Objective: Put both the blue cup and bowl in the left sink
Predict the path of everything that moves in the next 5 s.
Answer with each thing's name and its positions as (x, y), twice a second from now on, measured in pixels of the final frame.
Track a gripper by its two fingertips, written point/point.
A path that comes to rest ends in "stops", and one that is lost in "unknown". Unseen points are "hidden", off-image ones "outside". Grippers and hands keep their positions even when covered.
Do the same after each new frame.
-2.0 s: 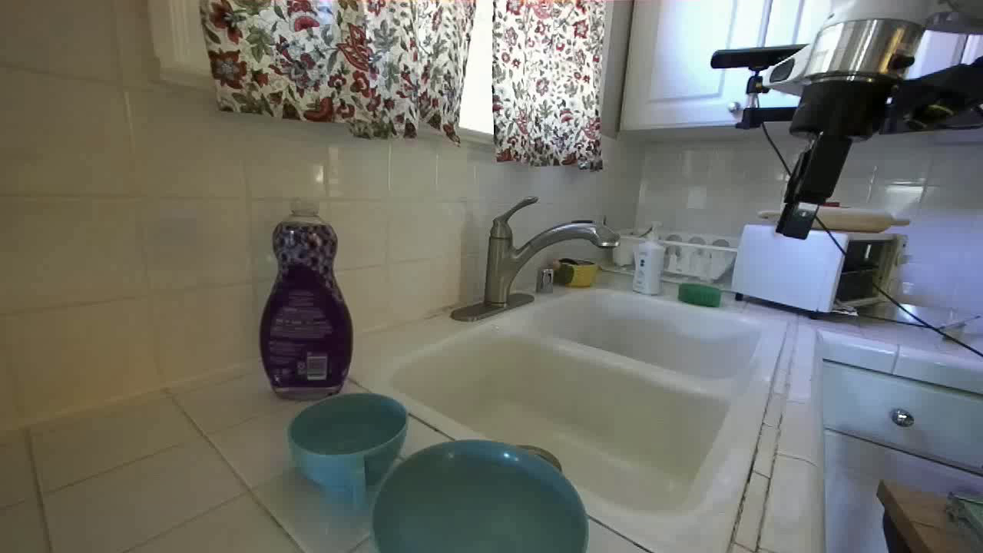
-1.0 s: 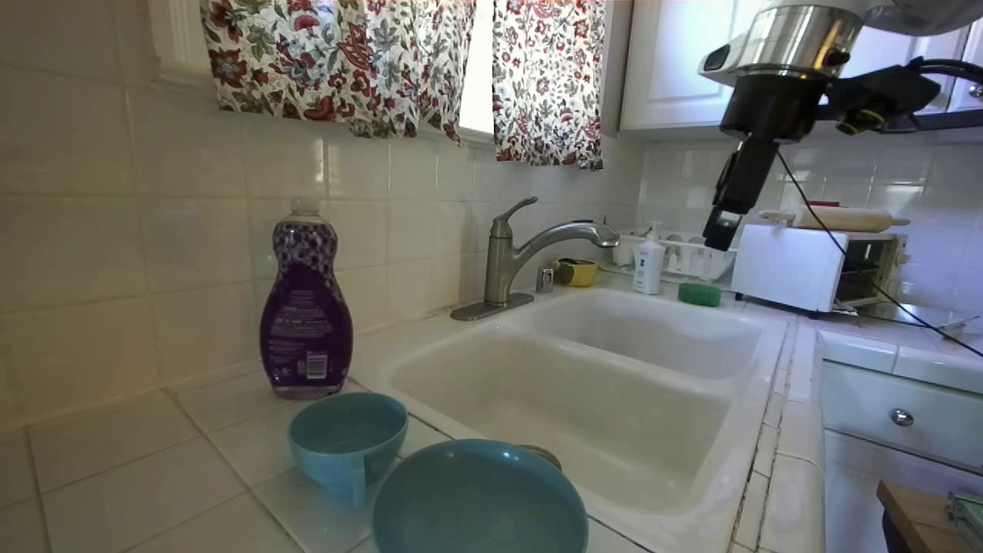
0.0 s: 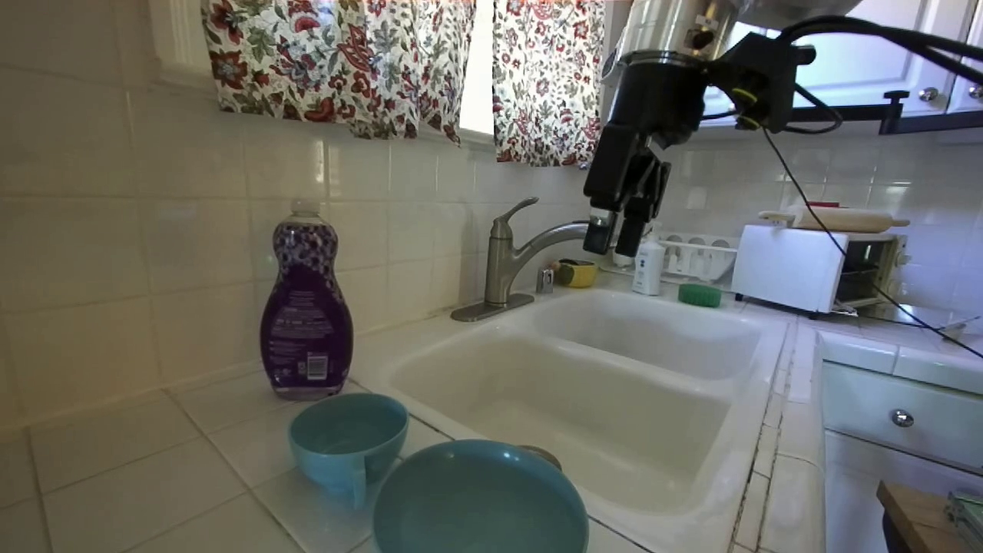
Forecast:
blue cup: (349, 444) (349, 444) (349, 444) (349, 444) (349, 444) (348, 444) (339, 443) (341, 427) (414, 338) (504, 332) (541, 349)
gripper: (624, 254)/(595, 252) (605, 322)/(563, 330) (520, 373)/(451, 376) (461, 389)/(382, 387) (430, 407)/(359, 404) (415, 422)/(363, 421) (399, 428)/(385, 428) (392, 421)/(388, 420) (451, 333)/(447, 332) (548, 327)/(545, 326) (584, 358)/(581, 358)

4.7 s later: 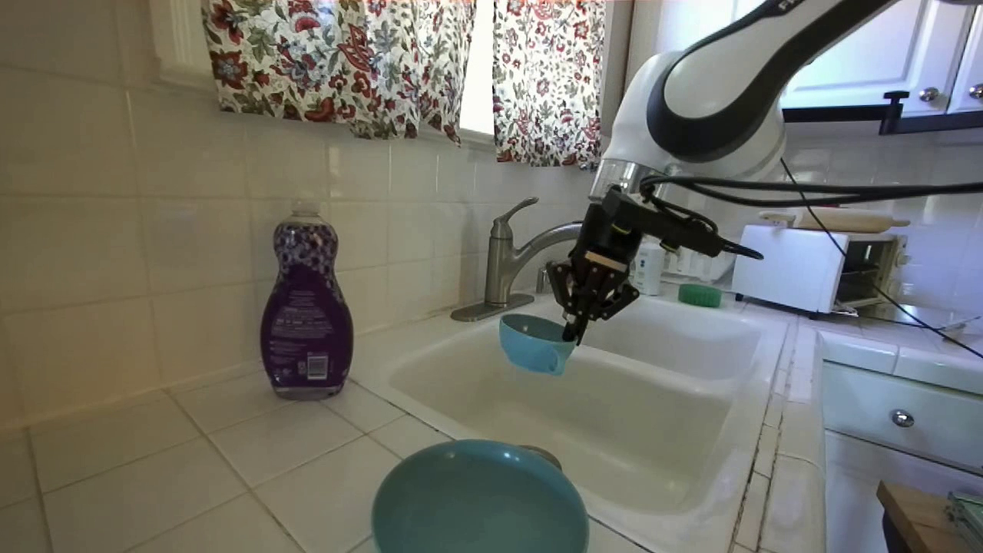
blue cup: (538, 344) (544, 353) (548, 364) (531, 388) (513, 421) (504, 443) (502, 456) stops
gripper: (572, 343)/(569, 343) (584, 358)/(581, 358) (584, 363)/(581, 363) (563, 388)/(561, 388) (548, 427)/(545, 426) (535, 452)/(532, 451) (531, 467)/(528, 466) (537, 469)/(514, 458) (551, 420)/(500, 398) (581, 350)/(523, 330) (600, 339)/(546, 318)

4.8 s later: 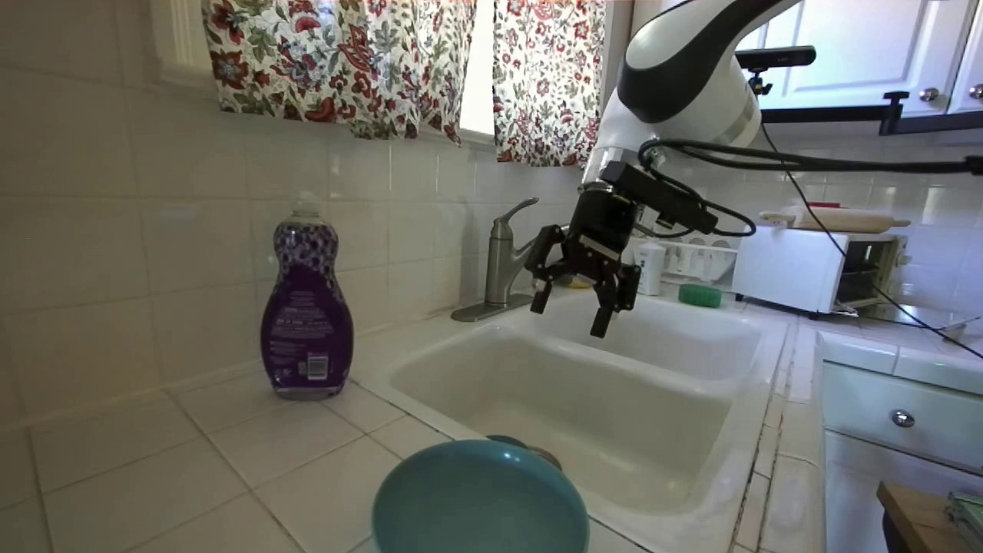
blue bowl: (479, 515) (479, 515) (479, 515) (479, 515) (479, 515) (479, 515) (474, 519) (469, 489) (481, 378) (515, 336) (527, 337)
gripper: (596, 337)/(540, 316) (599, 344)/(548, 324) (599, 344)/(549, 324) (600, 392)/(560, 384) (588, 423)/(556, 429) (562, 465)/(531, 481) (534, 498)/(521, 507) (512, 488)/(509, 489) (518, 370)/(515, 369) (570, 339)/(567, 337) (574, 342)/(571, 340)

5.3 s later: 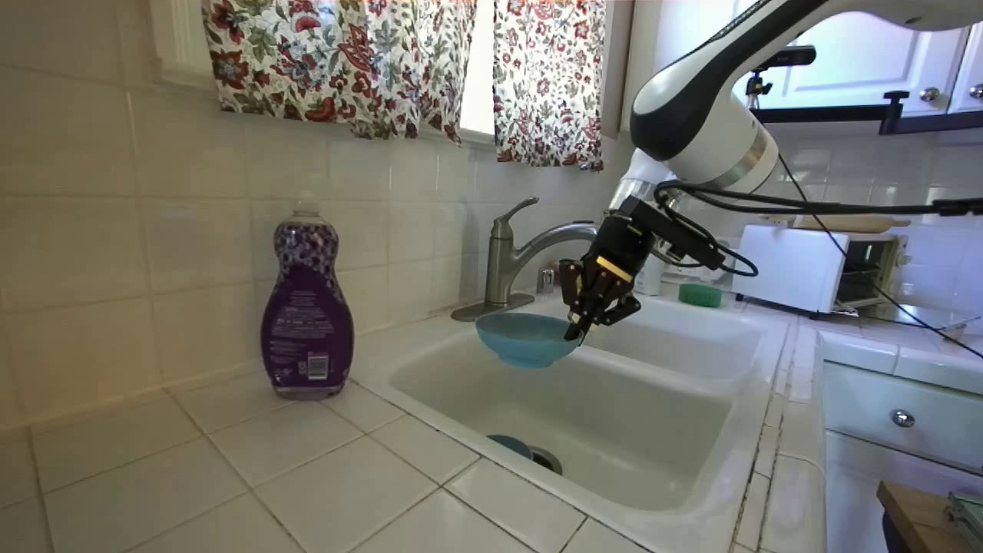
blue bowl: (528, 339) (551, 367) (562, 399) (575, 422) (581, 435) (586, 455) (585, 461) stops
gripper: (575, 346)/(572, 344) (595, 375)/(592, 373) (606, 409)/(603, 407) (617, 430)/(614, 429) (623, 442)/(620, 441) (629, 459)/(626, 458) (630, 468)/(626, 467) (644, 475)/(610, 461) (671, 438)/(610, 423) (672, 371)/(614, 364) (687, 305)/(641, 308)

